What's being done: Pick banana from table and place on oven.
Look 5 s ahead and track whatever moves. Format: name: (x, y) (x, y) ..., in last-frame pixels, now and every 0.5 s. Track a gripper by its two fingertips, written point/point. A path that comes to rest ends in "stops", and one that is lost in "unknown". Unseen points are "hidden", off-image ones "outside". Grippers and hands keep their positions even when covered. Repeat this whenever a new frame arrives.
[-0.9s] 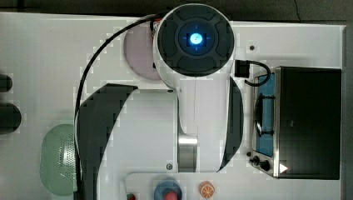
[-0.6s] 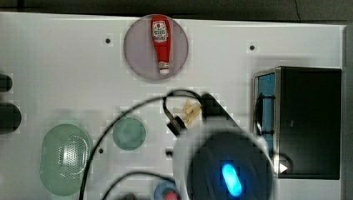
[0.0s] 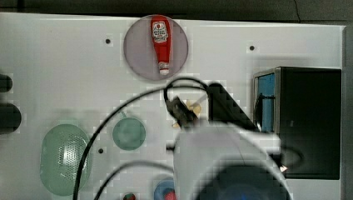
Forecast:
peeled toy banana: (188, 114) (188, 114) (188, 114) hidden hidden hidden (197, 102) (227, 101) hidden hidden hidden
gripper: (210, 145)/(183, 112) (201, 124)/(183, 102) (199, 127)/(184, 109) (194, 132)/(180, 115) (189, 123)/(181, 113) (185, 120)/(179, 113) (192, 116)/(184, 106) (226, 119)/(216, 105) (301, 131)/(292, 119) (329, 150)/(319, 140) (338, 136)/(313, 119)

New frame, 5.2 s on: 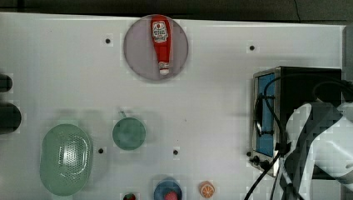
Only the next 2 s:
gripper: (335, 132)/(308, 114) (303, 129)/(274, 108) (217, 113)/(188, 85) (207, 121)/(180, 92) (219, 122)/(195, 92)

